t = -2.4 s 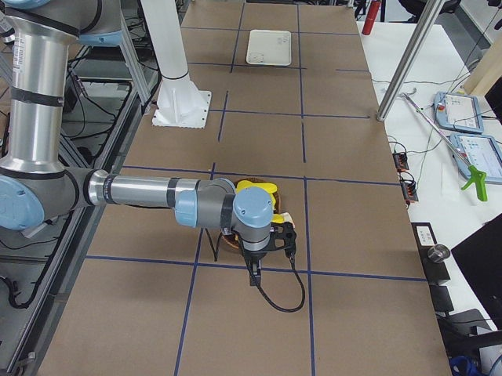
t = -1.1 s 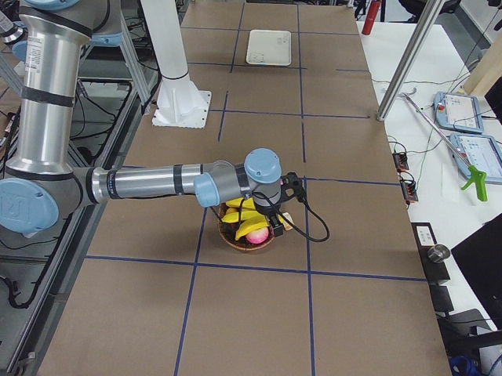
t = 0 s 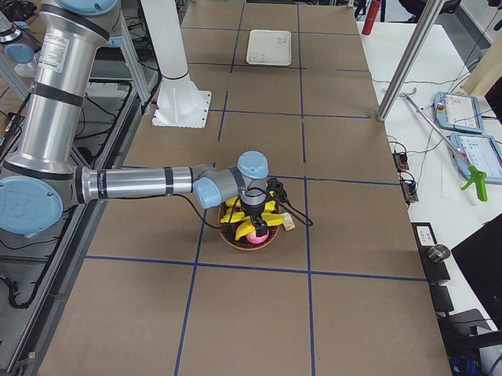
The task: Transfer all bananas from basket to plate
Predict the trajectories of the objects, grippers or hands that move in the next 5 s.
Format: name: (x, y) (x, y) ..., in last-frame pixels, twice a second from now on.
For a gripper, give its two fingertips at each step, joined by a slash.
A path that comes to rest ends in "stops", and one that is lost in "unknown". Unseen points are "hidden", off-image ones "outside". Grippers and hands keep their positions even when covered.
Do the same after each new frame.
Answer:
yellow banana: (257, 224) (258, 224) (258, 225) (262, 221) (272, 214) (281, 207) (294, 169) (296, 140) (293, 113) (281, 90) (275, 76)
robot's left gripper: outside outside outside outside outside outside outside outside/(282, 2) (287, 16)/(285, 19) (288, 32)/(289, 32) (284, 51)/(286, 50)
robot's right gripper: (247, 216)/(258, 235) (245, 221)/(256, 239) (245, 227)/(254, 242) (247, 229)/(253, 239) (250, 229)/(254, 237) (262, 216)/(266, 225) (278, 177)/(281, 187) (284, 133)/(285, 141) (275, 101)/(275, 109) (261, 84)/(262, 92) (257, 76)/(258, 84)

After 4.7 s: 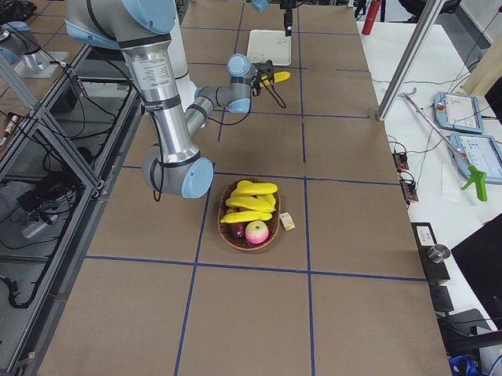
yellow banana: (275, 78) (275, 74) (275, 69) (275, 68) (275, 68) (276, 64) (280, 57) (283, 50) (279, 40) (275, 31) (276, 29)
robot's left gripper: (287, 41)/(288, 40) (281, 59)/(284, 57) (277, 69)/(281, 68) (278, 72)/(281, 72) (279, 74)/(280, 74) (279, 74)/(280, 73) (283, 71)/(285, 71) (291, 55)/(294, 56) (285, 42)/(288, 44) (283, 31)/(286, 34) (282, 29)/(284, 31)
robot's right gripper: (258, 80)/(259, 88) (258, 73)/(259, 81) (259, 70)/(260, 78) (259, 69)/(260, 77) (259, 69)/(260, 77) (260, 64)/(260, 80) (263, 65)/(263, 84) (272, 74)/(270, 93) (274, 93)/(272, 110) (270, 109)/(272, 125) (269, 114)/(272, 129)

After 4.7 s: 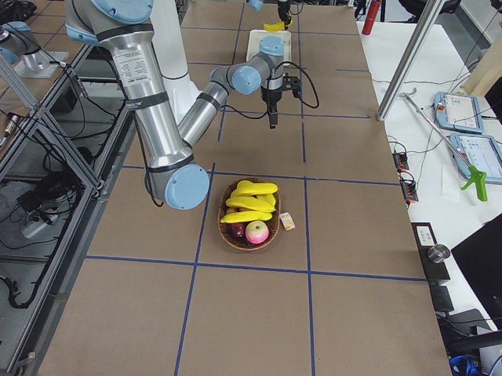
yellow banana: (255, 189) (255, 189) (255, 189) (255, 189) (255, 189) (255, 189) (254, 186) (254, 183) (255, 175) (263, 149) (271, 122)
robot's left gripper: (282, 29)/(284, 31) (281, 30)/(284, 33) (280, 30)/(284, 34) (281, 27)/(286, 32) (282, 27)/(286, 32) (281, 27)/(286, 32) (281, 28)/(286, 32) (281, 28)/(286, 32) (281, 28)/(285, 32) (282, 29)/(286, 33) (291, 35)/(294, 38)
robot's right gripper: (269, 113)/(272, 128) (269, 113)/(272, 129) (268, 113)/(271, 129) (256, 130)/(260, 146) (245, 160)/(250, 178) (245, 174)/(249, 190) (246, 183)/(249, 196) (249, 186)/(252, 195) (251, 176)/(253, 184) (260, 149)/(262, 158) (271, 122)/(274, 131)

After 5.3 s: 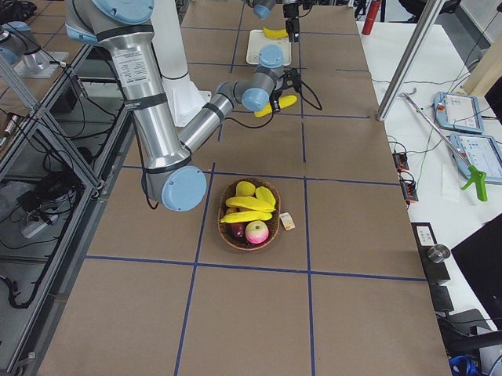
yellow banana: (276, 106) (273, 89) (271, 80) (270, 76) (269, 72) (269, 71) (268, 70) (268, 70) (268, 70) (270, 69) (276, 65)
robot's left gripper: (291, 43)/(296, 43) (287, 51)/(294, 49) (282, 60)/(290, 58) (277, 66)/(284, 63) (274, 70)/(281, 67) (272, 74)/(278, 72) (272, 75)/(277, 73) (273, 76)/(276, 75) (273, 75)/(276, 74) (273, 75)/(276, 74) (282, 69)/(285, 68)
robot's right gripper: (272, 105)/(275, 114) (268, 88)/(270, 96) (263, 75)/(265, 84) (263, 72)/(265, 80) (263, 71)/(265, 79) (263, 69)/(264, 77) (263, 70)/(265, 78) (263, 70)/(265, 78) (263, 68)/(265, 78) (262, 62)/(265, 80) (259, 64)/(261, 83)

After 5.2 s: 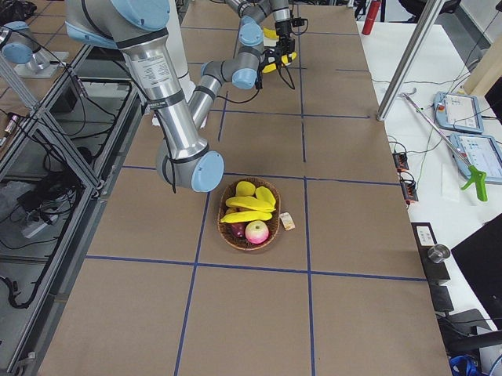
yellow banana: (278, 63) (276, 52) (274, 42) (273, 38) stops
robot's left gripper: (286, 64)/(289, 64) (287, 53)/(291, 54) (279, 43)/(282, 45) (276, 38)/(279, 41) (280, 34)/(283, 38) (282, 24)/(287, 29) (287, 24)/(291, 27) stops
robot's right gripper: (259, 67)/(260, 86) (263, 83)/(262, 100) (263, 100)/(264, 116) (261, 108)/(264, 124) (261, 108)/(264, 125) (259, 115)/(262, 131) (245, 137)/(250, 154) (241, 158)/(242, 176) (245, 177)/(243, 197) (243, 188)/(239, 206) (241, 196)/(236, 213)

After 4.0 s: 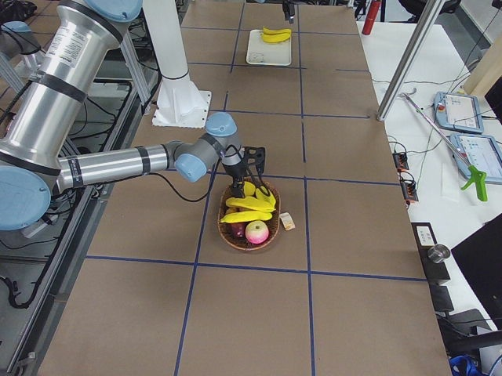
yellow banana: (251, 204) (252, 203) (252, 203) (253, 202) (253, 202) (253, 201) (256, 195) (259, 189) (261, 183) (263, 176) (270, 149)
robot's right gripper: (245, 178)/(243, 198) (243, 189)/(239, 207) (241, 195)/(236, 212) (239, 192)/(235, 209) (239, 192)/(235, 209) (240, 192)/(236, 207) (239, 194)/(237, 202) (242, 188)/(240, 196) (248, 178)/(246, 187) (250, 170)/(249, 179) (260, 153)/(259, 161)

